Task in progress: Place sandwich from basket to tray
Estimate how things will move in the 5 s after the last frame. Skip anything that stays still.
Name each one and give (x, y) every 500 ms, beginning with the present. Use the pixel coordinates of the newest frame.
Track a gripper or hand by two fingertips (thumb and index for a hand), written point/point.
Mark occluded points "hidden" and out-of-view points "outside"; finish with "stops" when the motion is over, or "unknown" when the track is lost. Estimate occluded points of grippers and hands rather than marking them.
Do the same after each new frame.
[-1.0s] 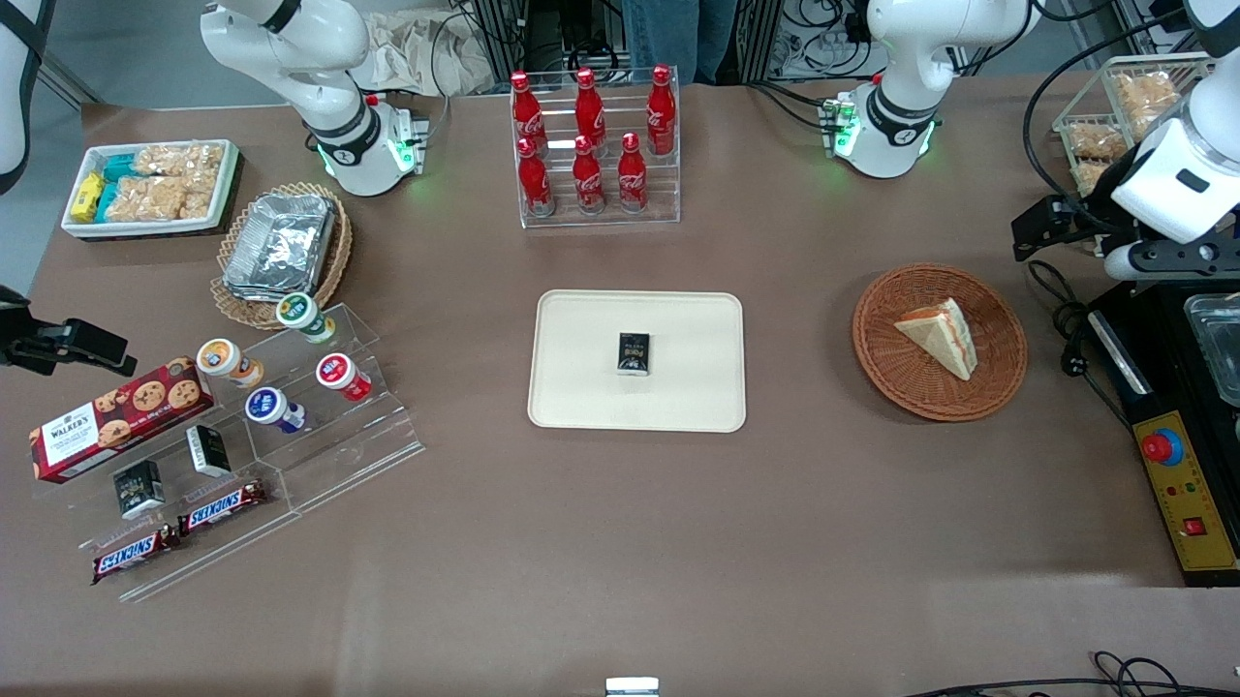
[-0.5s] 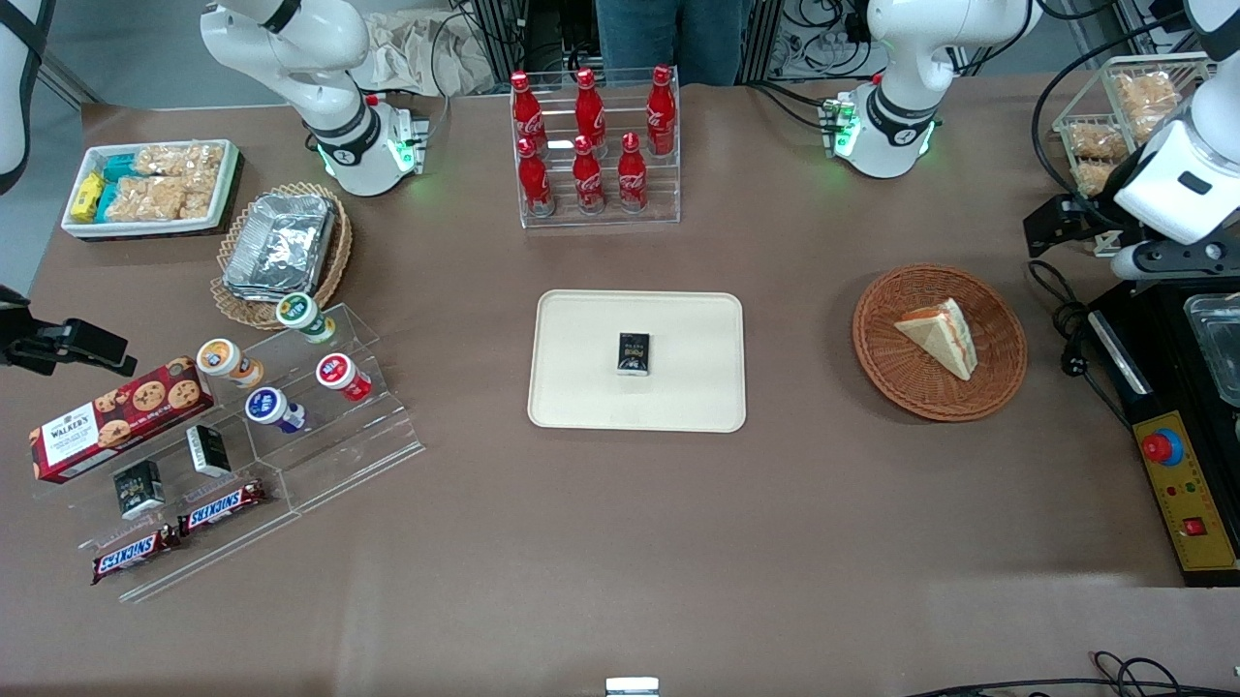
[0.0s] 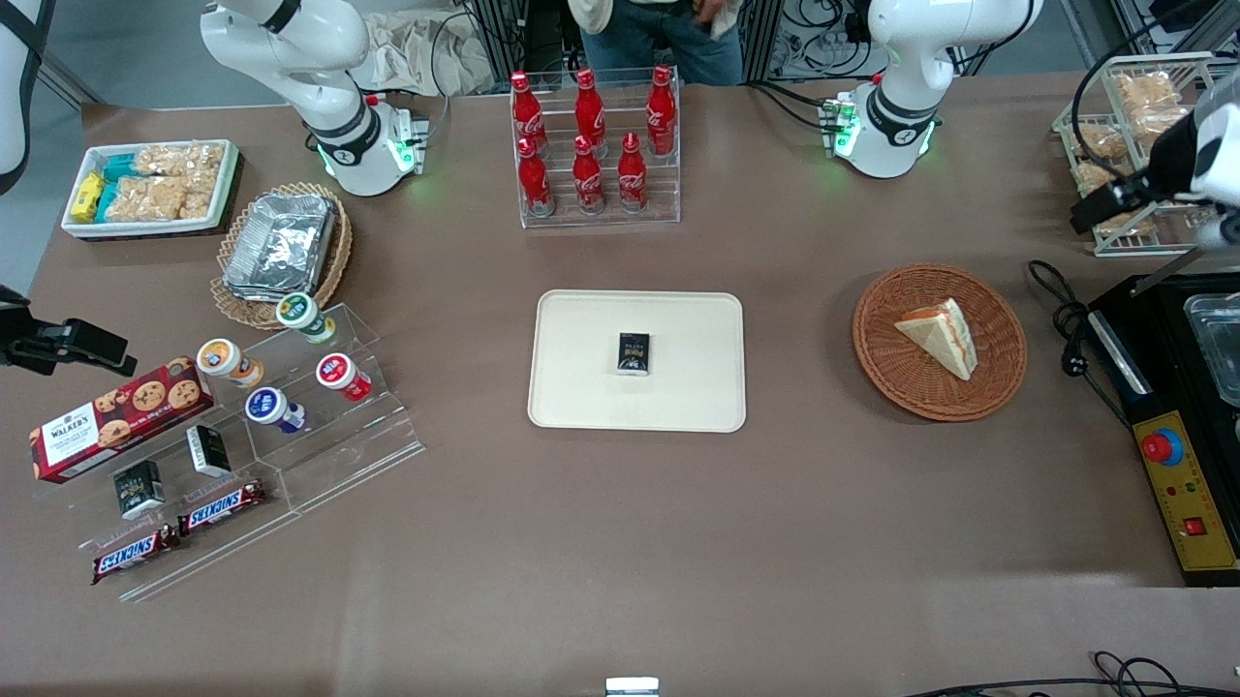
triangular wrapped sandwich: (942, 337) (942, 337) (942, 337) (942, 337) (942, 337) (943, 336) (965, 322) (980, 252) (893, 265) (766, 291) (721, 328)
person's hand: (696, 12)/(701, 23) (707, 23)/(715, 37) (714, 25)/(722, 39) (712, 27)/(718, 43) (743, 21)/(753, 39) (736, 14)/(740, 25) outside outside (697, 25)/(699, 43) (702, 18)/(708, 31) (707, 18)/(714, 32)
gripper: (1075, 229)/(1146, 201) (1063, 199)/(1117, 167) (1033, 234)/(1082, 202) (972, 285)/(1013, 252) (933, 325)/(966, 290) (927, 328)/(947, 306) (953, 305)/(966, 294) (973, 224)/(985, 219) (890, 231)/(903, 230) (731, 254)/(743, 253) (716, 297)/(727, 296)

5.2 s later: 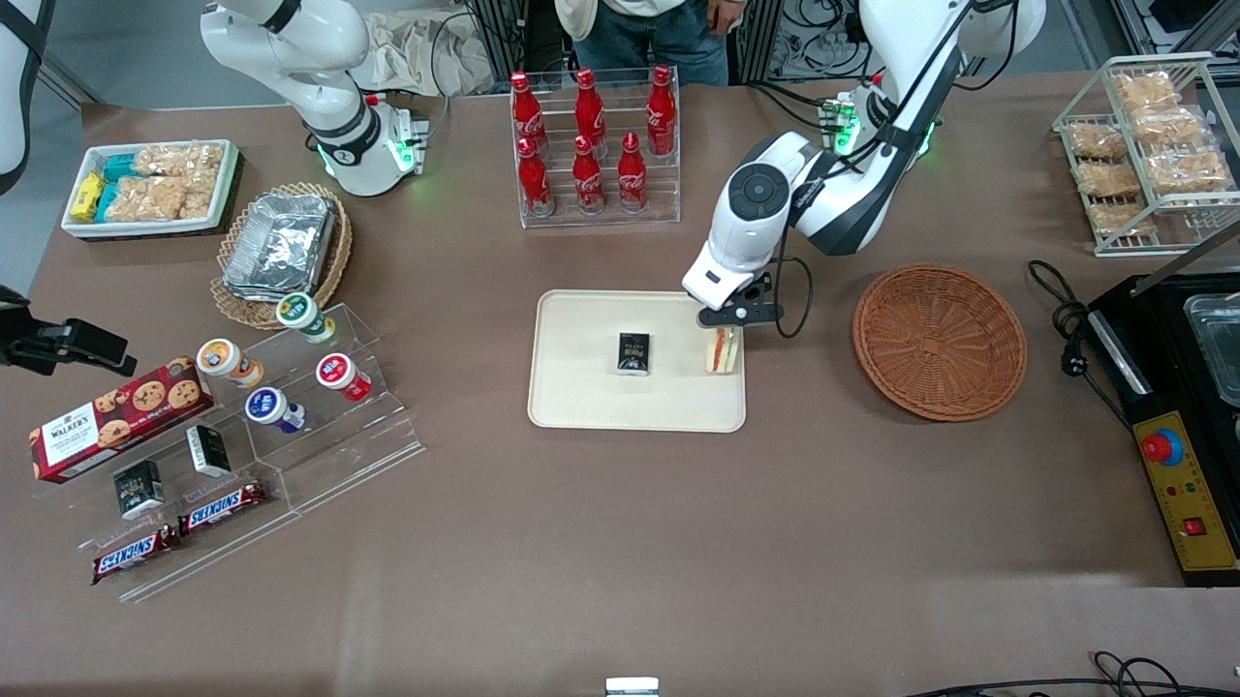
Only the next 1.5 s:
gripper: (717, 305)/(727, 304) (718, 317)/(728, 317) (704, 333)/(734, 330) (731, 326)/(793, 313)

